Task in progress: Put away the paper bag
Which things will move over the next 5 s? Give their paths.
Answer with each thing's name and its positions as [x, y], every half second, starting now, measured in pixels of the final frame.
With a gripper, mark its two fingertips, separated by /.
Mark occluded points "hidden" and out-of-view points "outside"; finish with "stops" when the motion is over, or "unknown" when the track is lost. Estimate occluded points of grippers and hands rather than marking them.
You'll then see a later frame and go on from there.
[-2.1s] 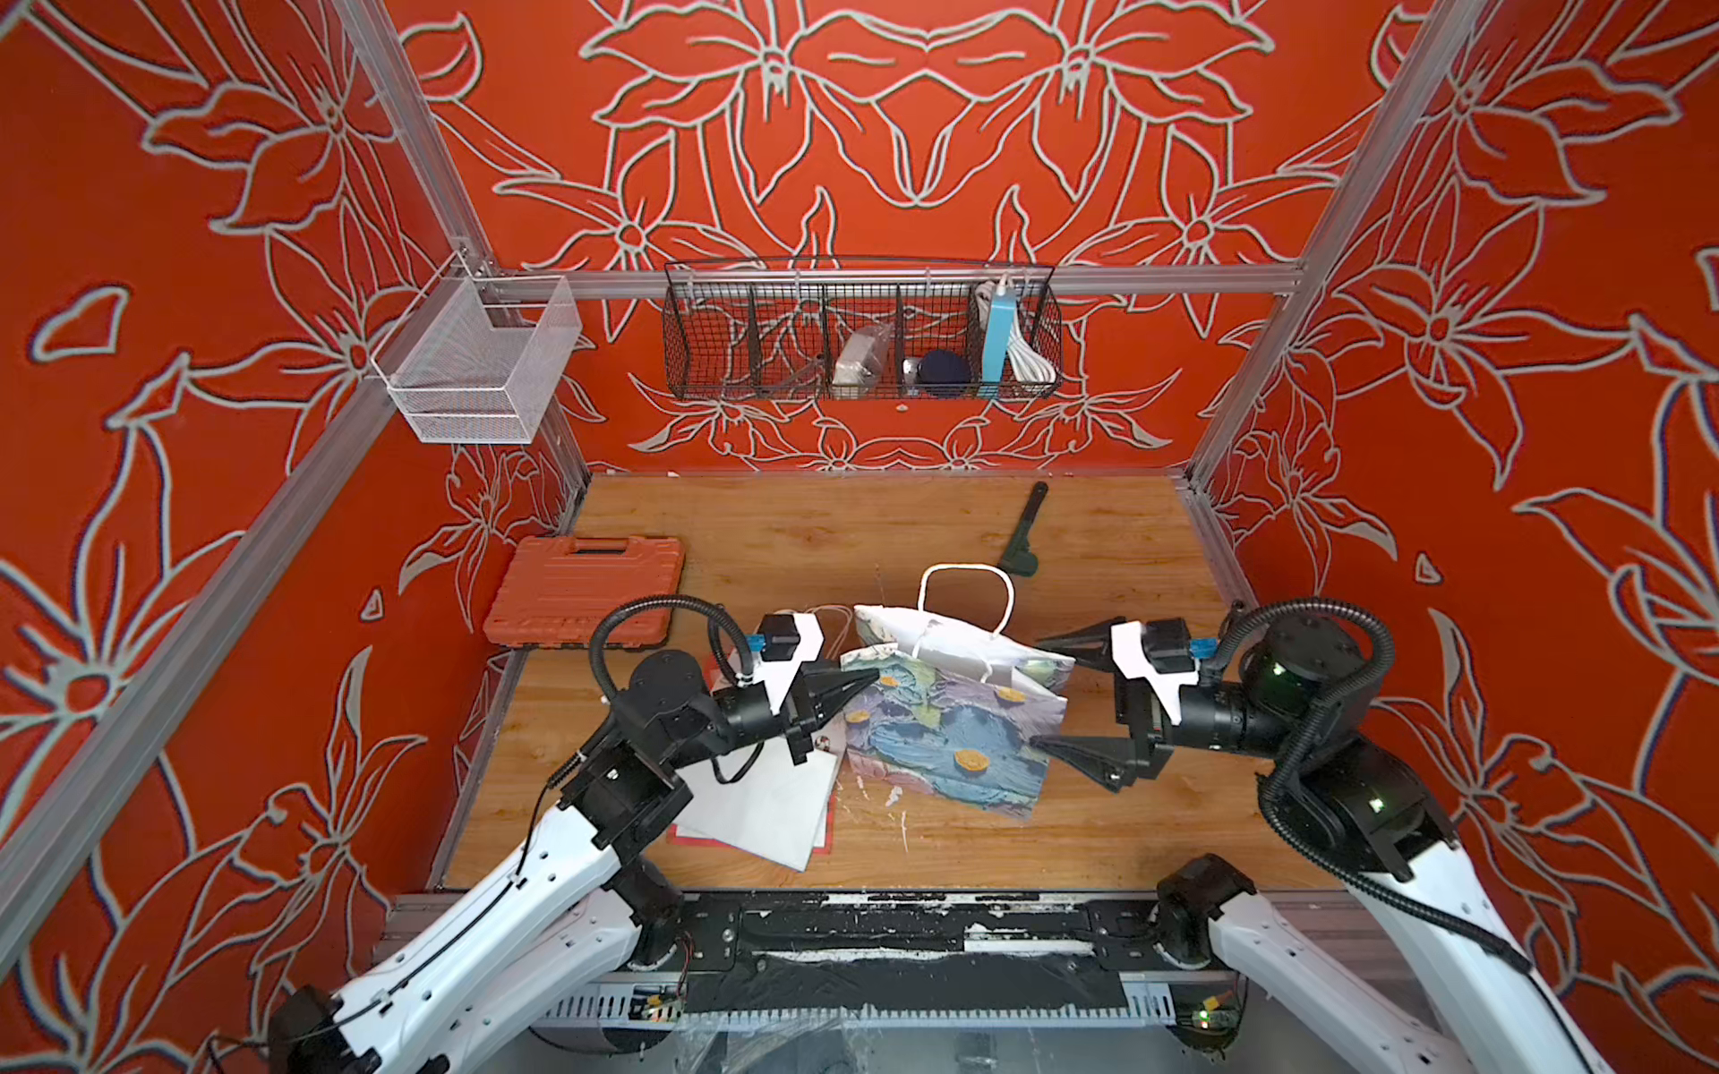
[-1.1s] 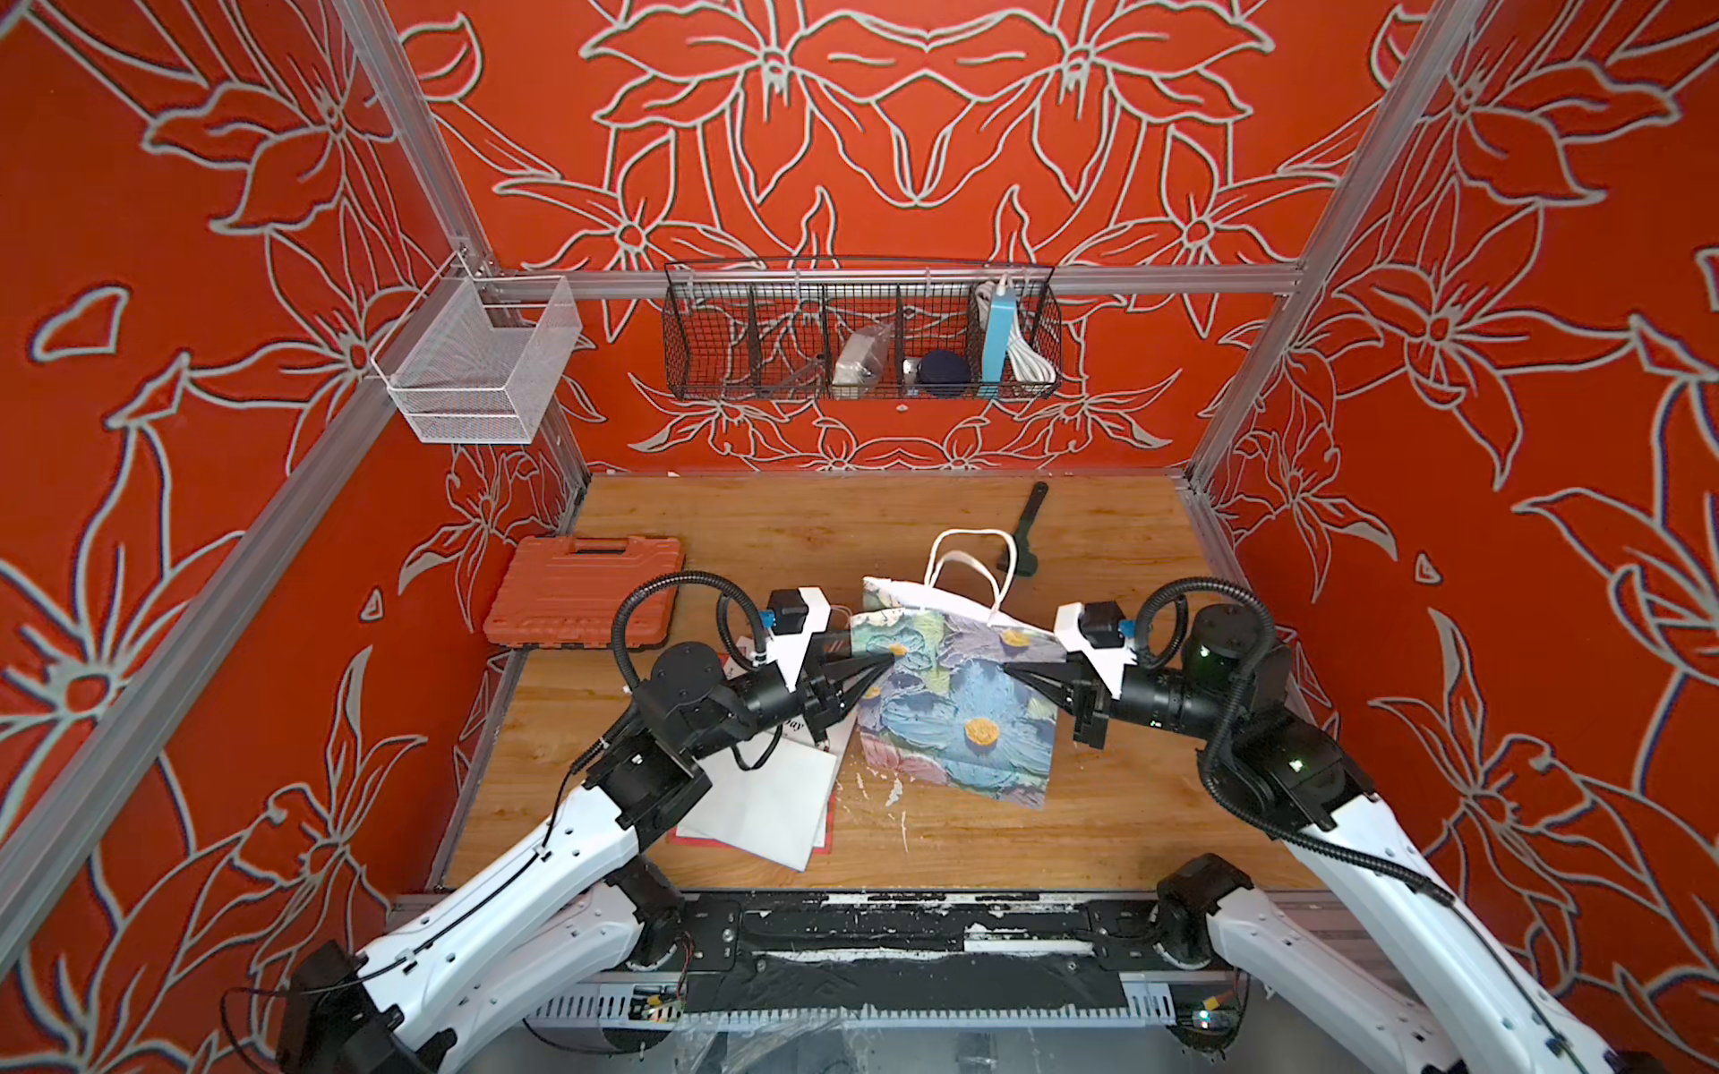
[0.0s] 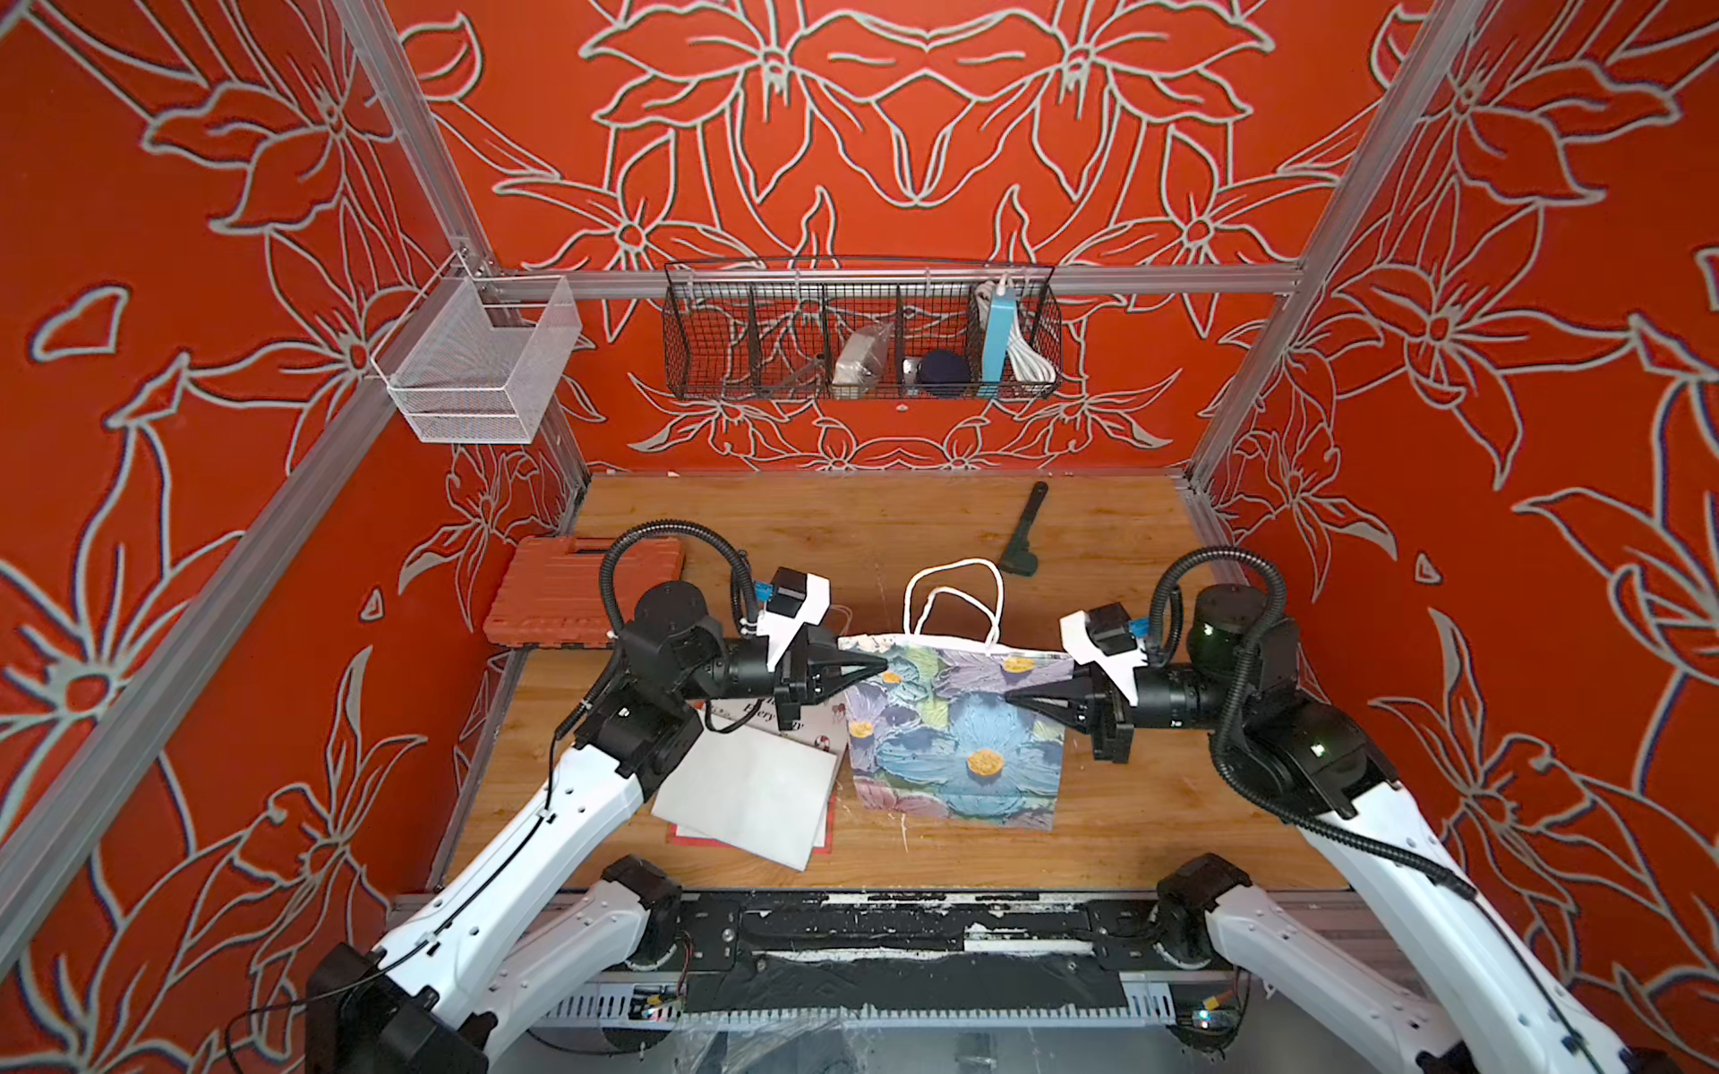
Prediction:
floral paper bag: [954, 722] [949, 718] [945, 700] [945, 697] [945, 695] [942, 693] [940, 675] [938, 647] [941, 644] [943, 638] [950, 631]
robot's left gripper: [884, 662]/[884, 664] [886, 653]/[886, 658] [886, 648]/[886, 650] [884, 632]/[886, 642] [883, 653]/[884, 656] [880, 623]/[880, 625] [872, 608]/[872, 609] [870, 586]/[870, 587] [868, 588]/[868, 590] [875, 599]/[876, 600] [880, 598]/[890, 636]
robot's right gripper: [1007, 697]/[1007, 695] [1002, 689]/[1002, 687] [1003, 714]/[1003, 677] [1004, 694]/[1004, 692] [1005, 691]/[1005, 689] [1015, 722]/[1016, 682] [1016, 707]/[1018, 666] [1007, 712]/[1009, 643] [1025, 698]/[1049, 620] [1007, 617]/[1015, 582] [1006, 608]/[1006, 607]

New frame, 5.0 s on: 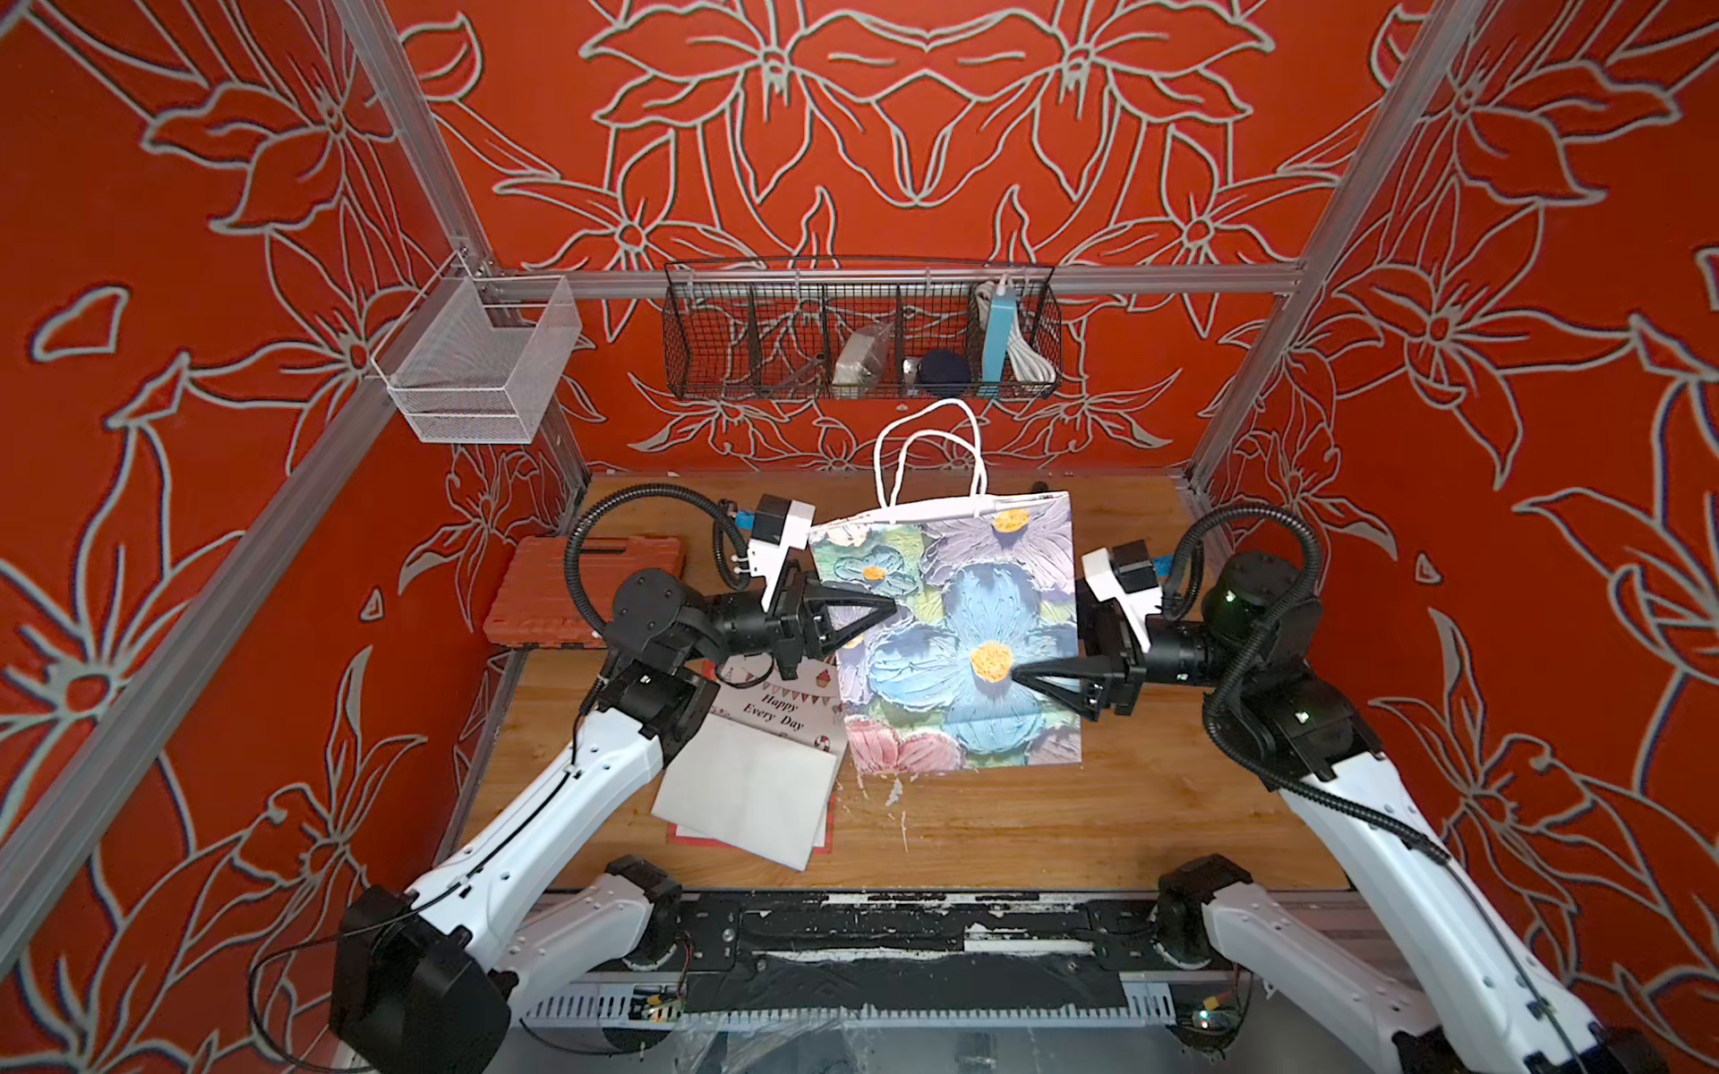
floral paper bag: [951, 631] [956, 629] [956, 633] [955, 644] [950, 644] [948, 662] stops
robot's left gripper: [881, 602]/[891, 640] [888, 650]/[889, 651] [890, 609]/[890, 610] [898, 599]/[897, 600] [898, 605]/[898, 606] [895, 625]/[895, 626] [893, 644]/[893, 646] [893, 658]/[893, 659] [888, 668]/[888, 670] [893, 666]/[893, 667] [890, 620]/[897, 654]
robot's right gripper: [1007, 608]/[1007, 607] [1008, 627]/[1008, 610] [1019, 678]/[1014, 607] [1022, 672]/[1022, 652] [1025, 683]/[1025, 681] [1024, 651]/[1024, 650] [1022, 627]/[1022, 626] [1024, 621]/[1025, 610] [1034, 655]/[1047, 605] [1015, 673]/[1019, 632] [1019, 644]/[1019, 643]

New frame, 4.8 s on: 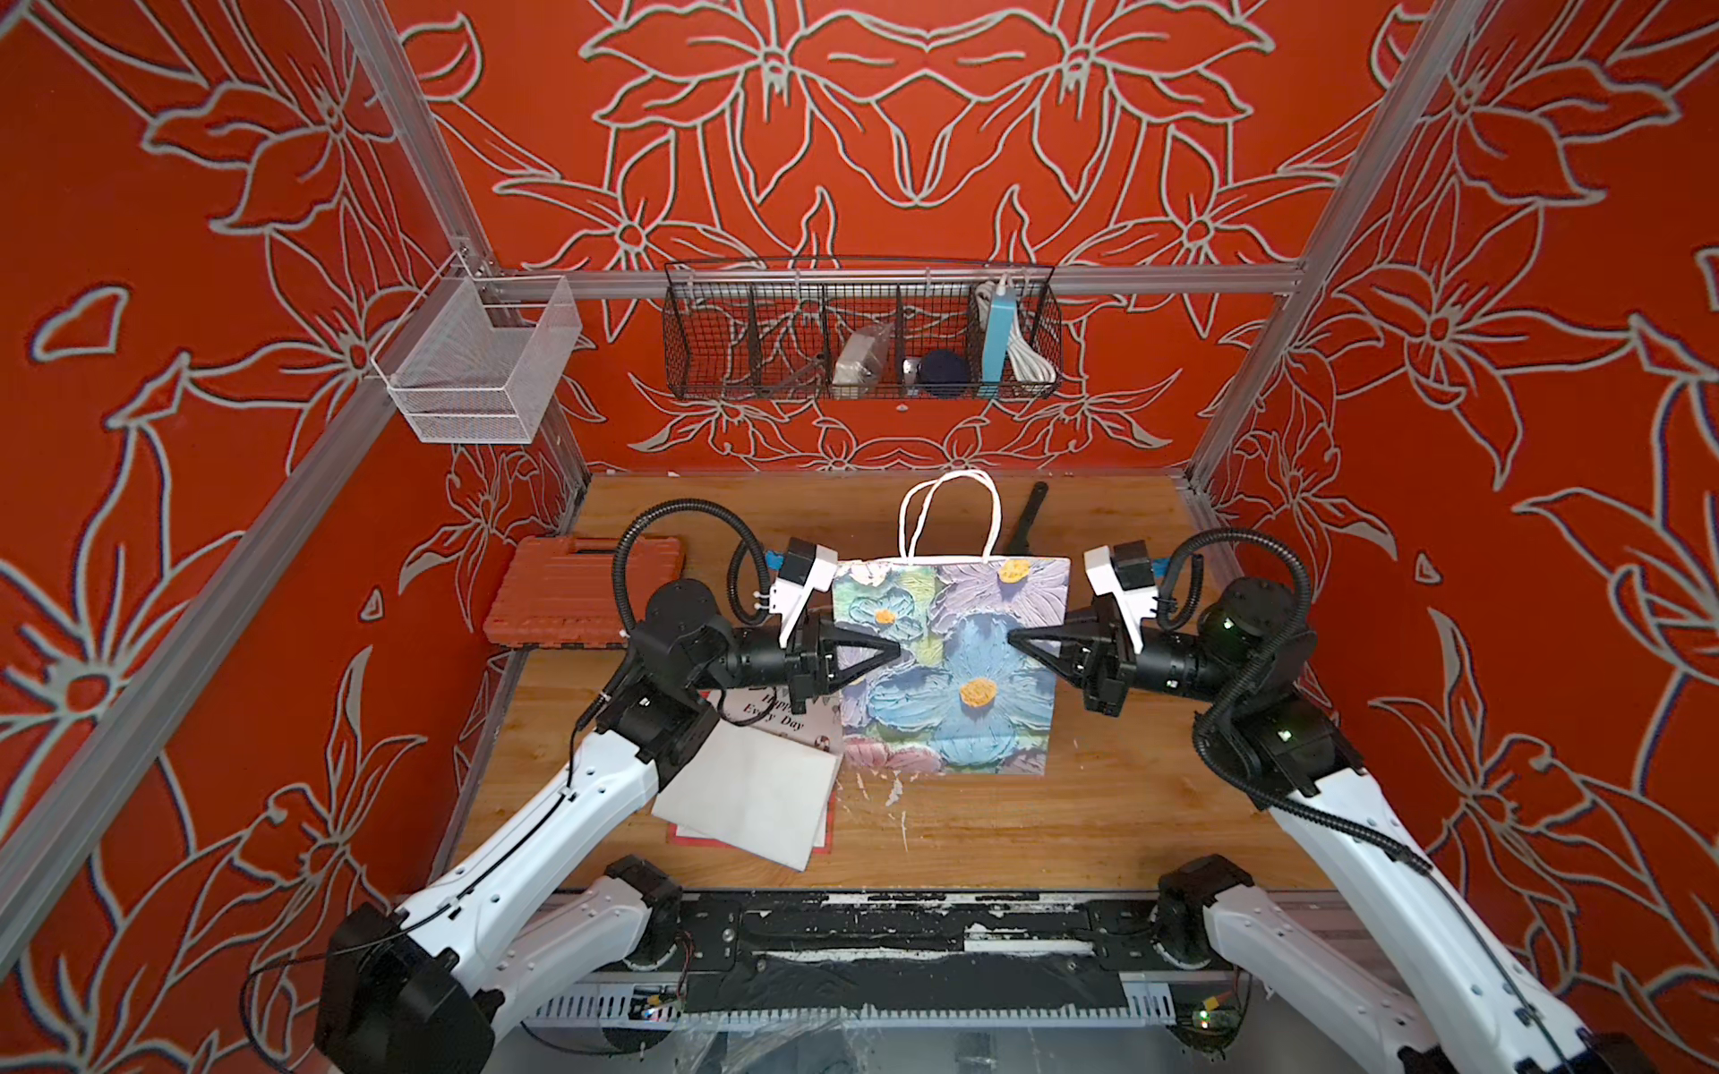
floral paper bag: [951, 661] [956, 677] [962, 677] [965, 669] [958, 644] [956, 641] [954, 644] [956, 646] [956, 632] [935, 576] [940, 565]
robot's left gripper: [897, 651]/[897, 652] [884, 613]/[888, 628] [879, 619]/[886, 669] [882, 691]/[882, 706] [886, 672]/[888, 723] [883, 664]/[890, 717] [881, 682]/[886, 719] [885, 680]/[888, 703] [891, 671]/[891, 673] [874, 620]/[875, 622] [879, 638]/[879, 640]
robot's right gripper: [1011, 636]/[1011, 635] [1017, 657]/[1018, 656] [1028, 655]/[1028, 653] [1035, 642]/[1035, 641] [1021, 603]/[1021, 602] [1026, 619]/[1025, 618] [1022, 611]/[1022, 610] [1025, 621]/[1025, 620] [1027, 631]/[1026, 625] [1080, 696]/[1120, 632] [1033, 710]/[1060, 642]

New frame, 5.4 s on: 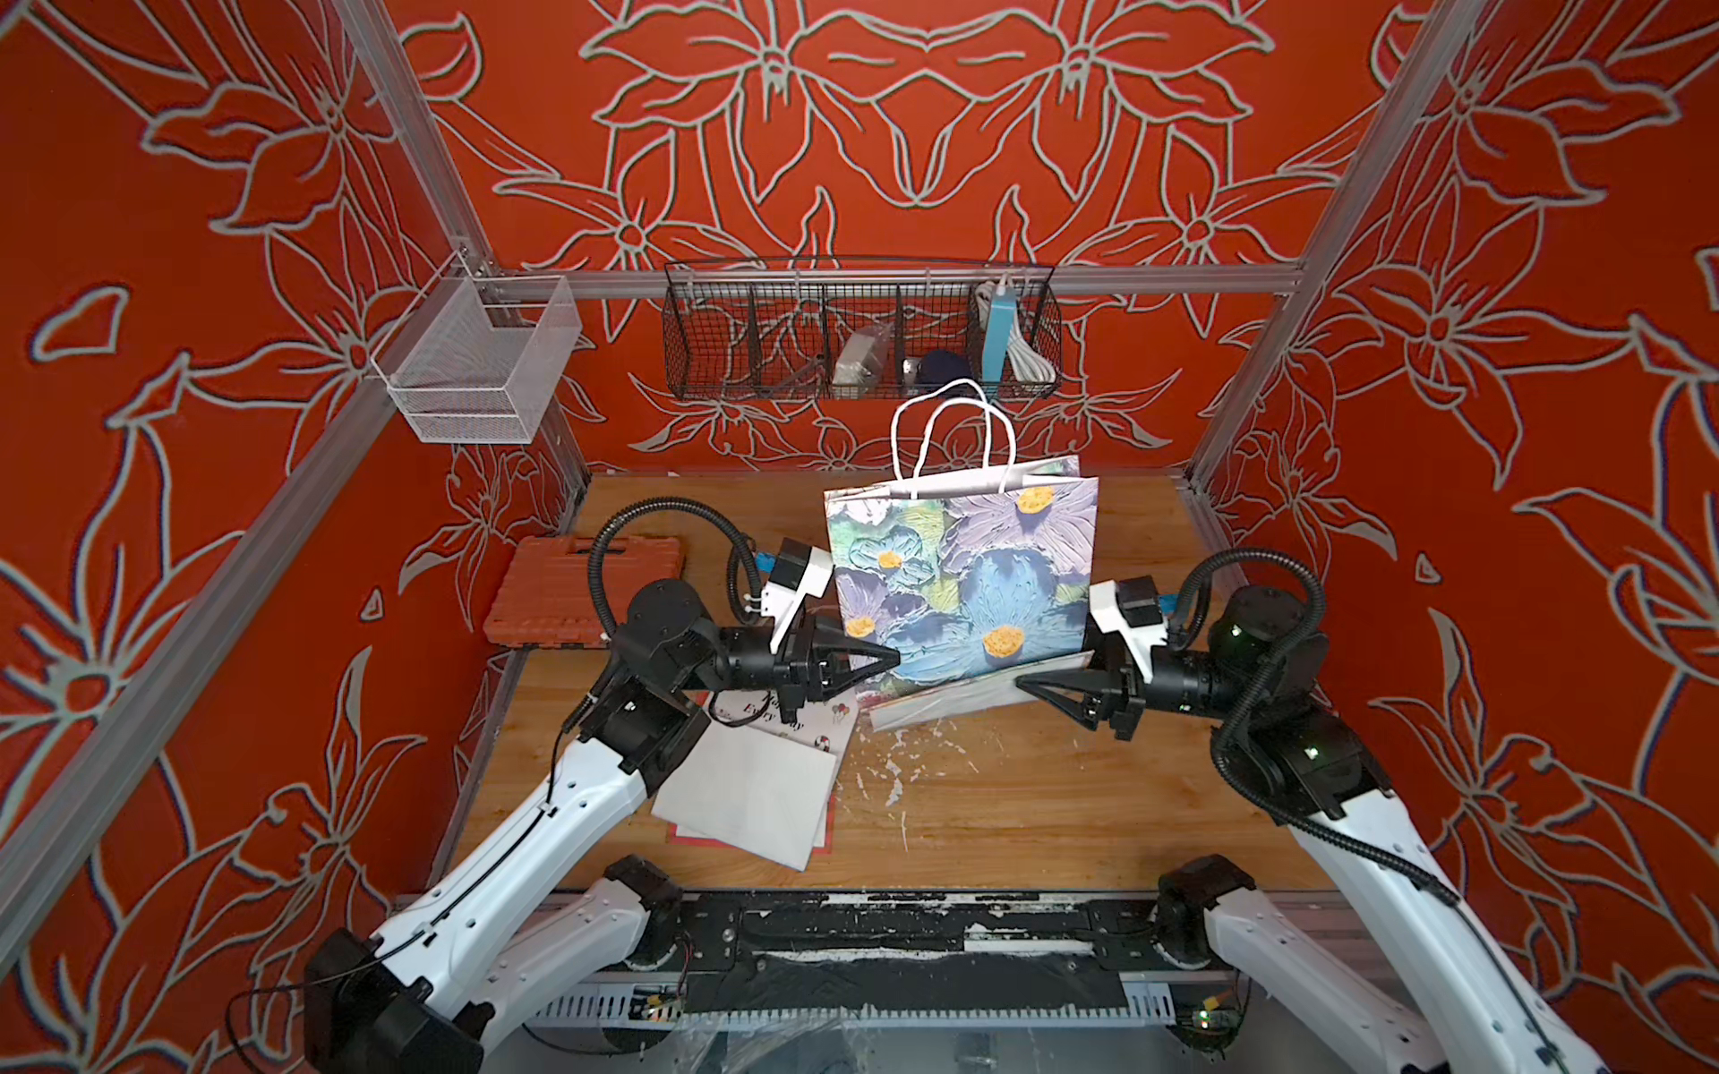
floral paper bag: [964, 585] [985, 570] [967, 568] [945, 571] [936, 577] [937, 594] [940, 617] [942, 648] [936, 664] [925, 628] [942, 621]
robot's left gripper: [897, 659]/[897, 661] [864, 590]/[890, 644] [847, 630]/[873, 686] [874, 632]/[881, 665] [875, 648]/[876, 650] [869, 665]/[869, 667] [872, 679]/[872, 681] [869, 704]/[869, 705] [866, 716]/[866, 717] [856, 700]/[856, 702] [883, 686]/[883, 688]
robot's right gripper: [1019, 680]/[1021, 641] [1029, 648]/[1030, 646] [1027, 640]/[1028, 638] [1002, 658]/[1002, 656] [998, 674]/[995, 650] [1003, 659]/[1001, 642] [1000, 644]/[999, 628] [1001, 634]/[1001, 613] [1004, 608]/[1004, 607] [1046, 715]/[1062, 636] [1009, 694]/[1009, 659]

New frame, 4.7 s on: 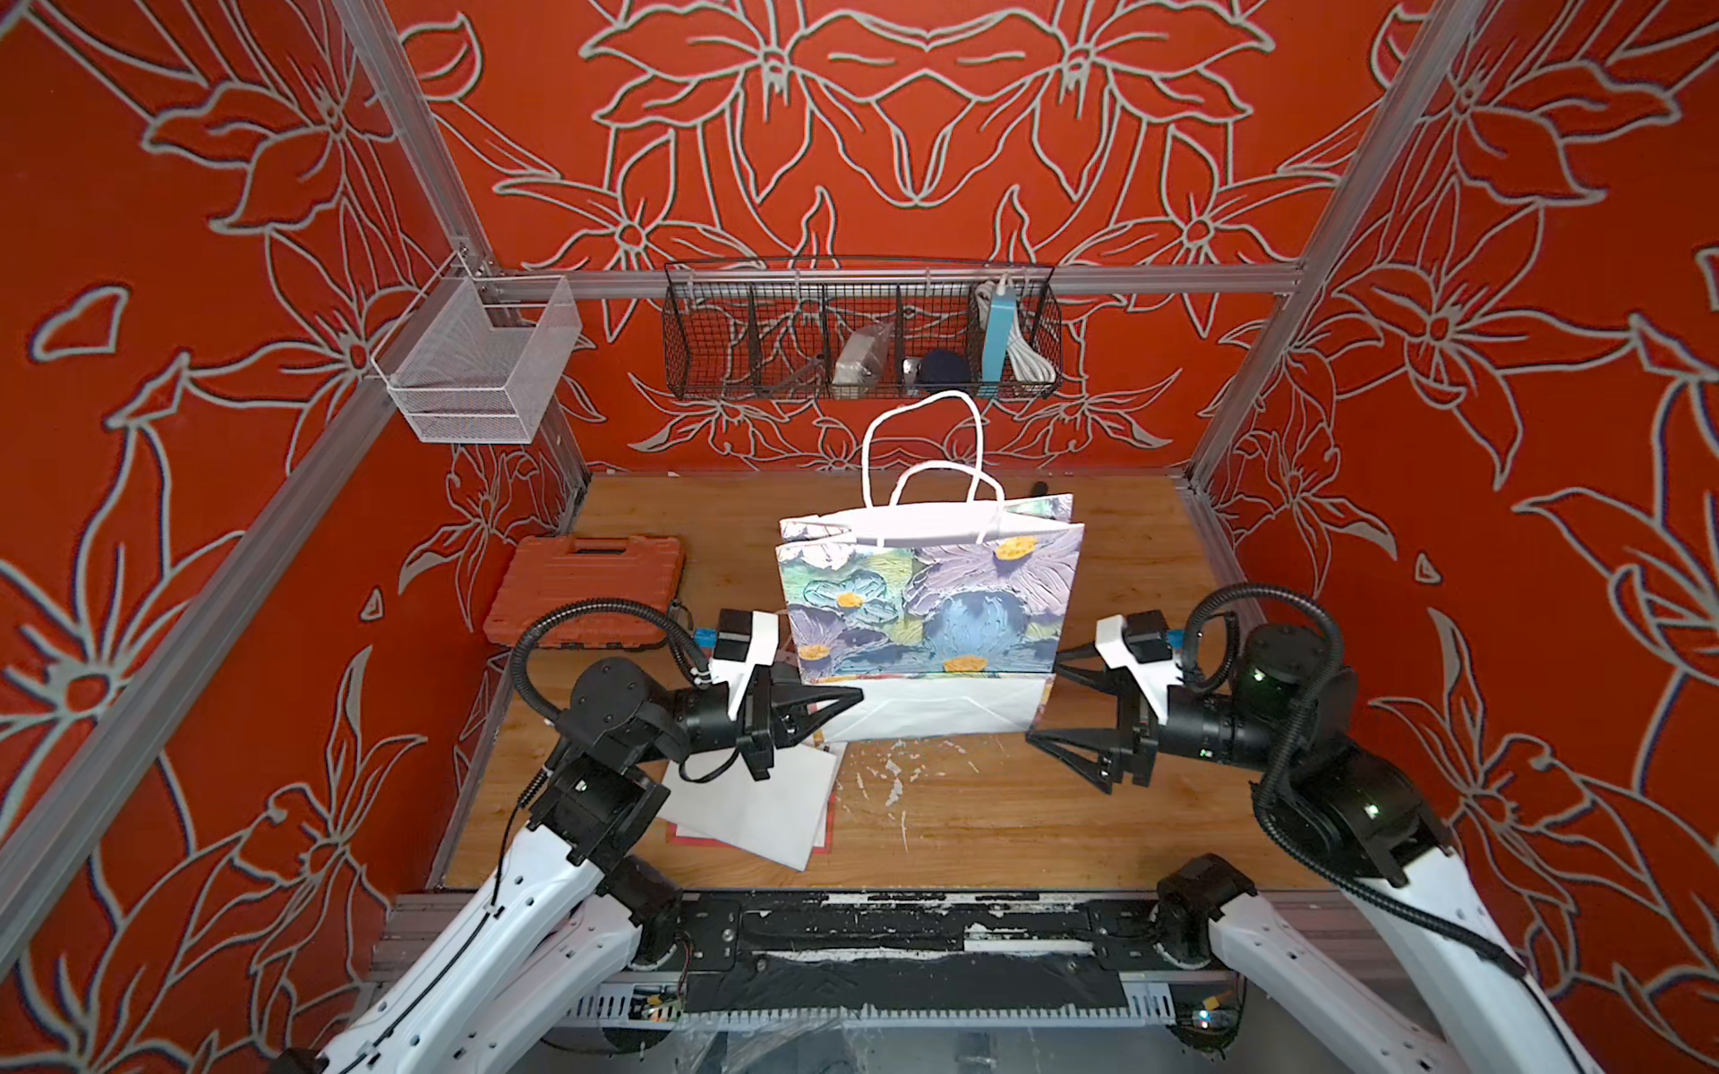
floral paper bag: [929, 612] [950, 626] [964, 644] [952, 654] [939, 663] [868, 668] [772, 682] [755, 709] [752, 723] stops
robot's left gripper: [861, 689]/[861, 691] [882, 671]/[886, 694] [879, 665]/[881, 679] [864, 610]/[873, 638] [837, 548]/[866, 592] [725, 536]/[785, 555] [697, 574]/[761, 585] [701, 599]/[763, 604] [699, 619]/[758, 614] [681, 609]/[741, 595] [678, 615]/[742, 612]
robot's right gripper: [1027, 732]/[1038, 663] [1009, 675]/[1009, 673] [1016, 701]/[1016, 699] [1014, 720]/[1014, 718] [1007, 721]/[1007, 719] [915, 729]/[916, 728] [798, 719]/[799, 719] [776, 743]/[778, 743] [796, 749]/[834, 744] [913, 637]/[974, 626] [1095, 628]/[1161, 630]

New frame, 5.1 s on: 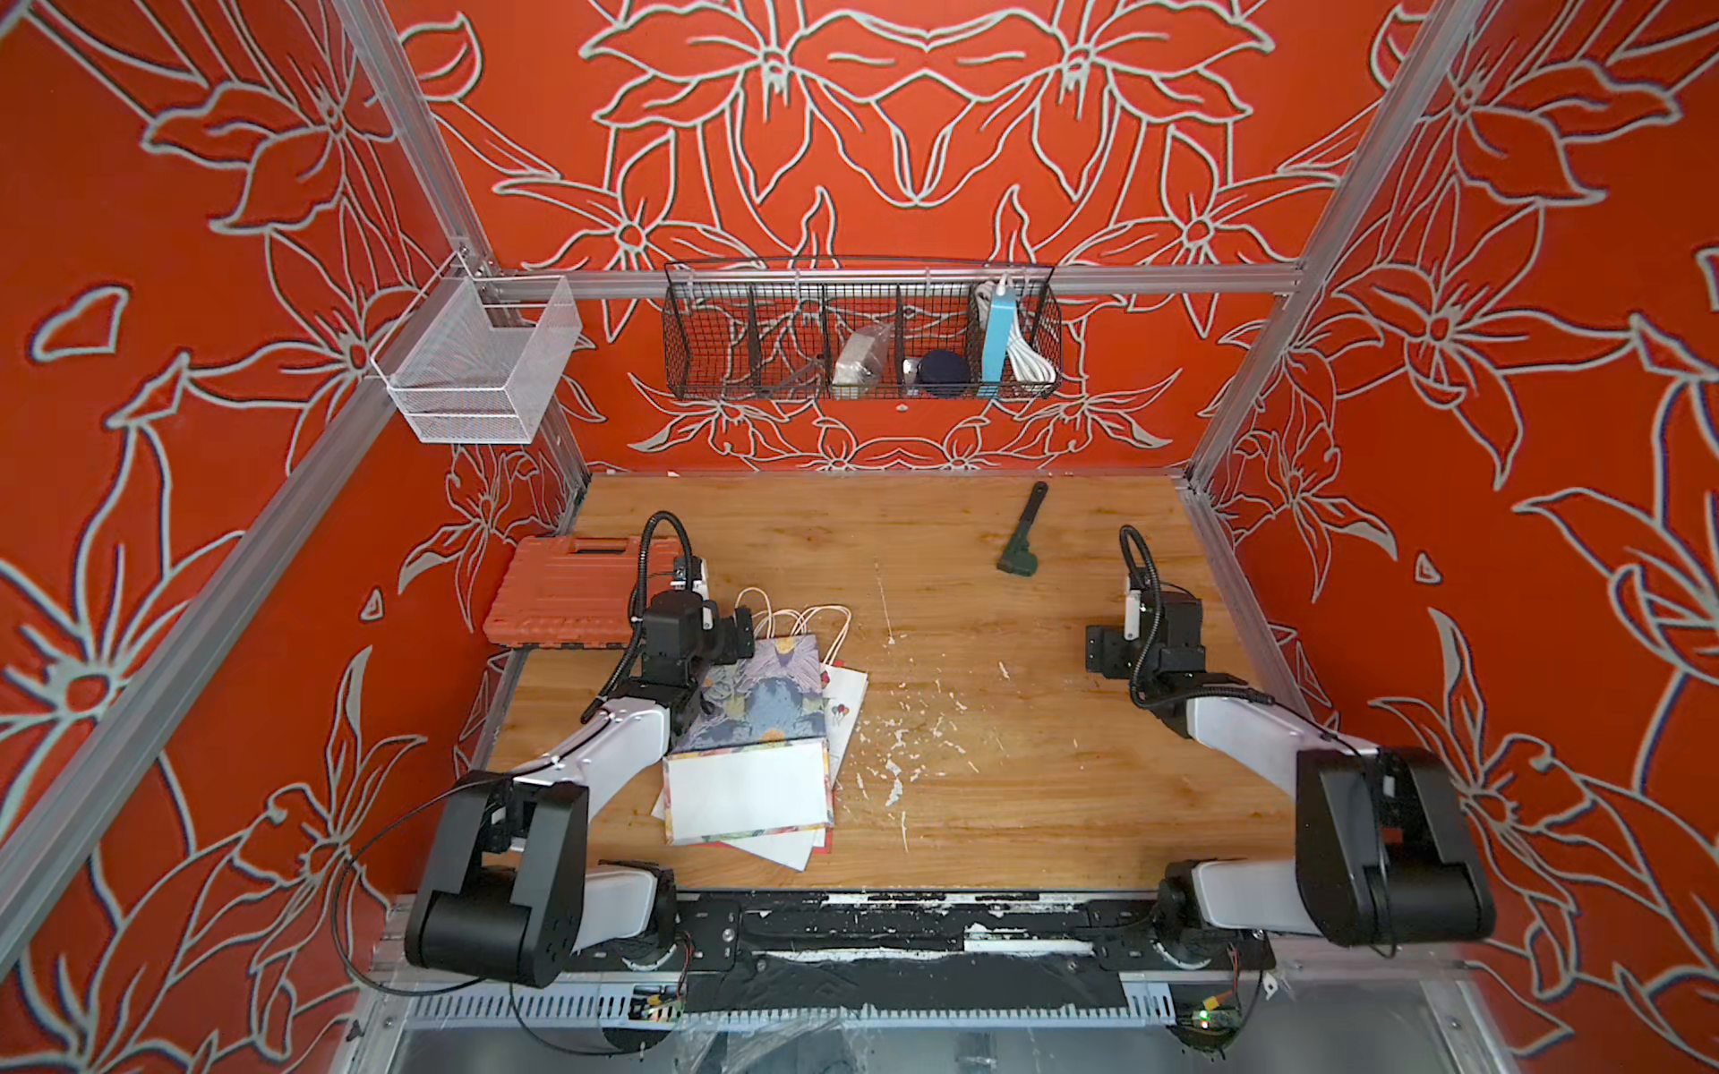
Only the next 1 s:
robot's left gripper: [678, 611]/[743, 610] [674, 640]/[738, 641] [660, 644]/[723, 638]

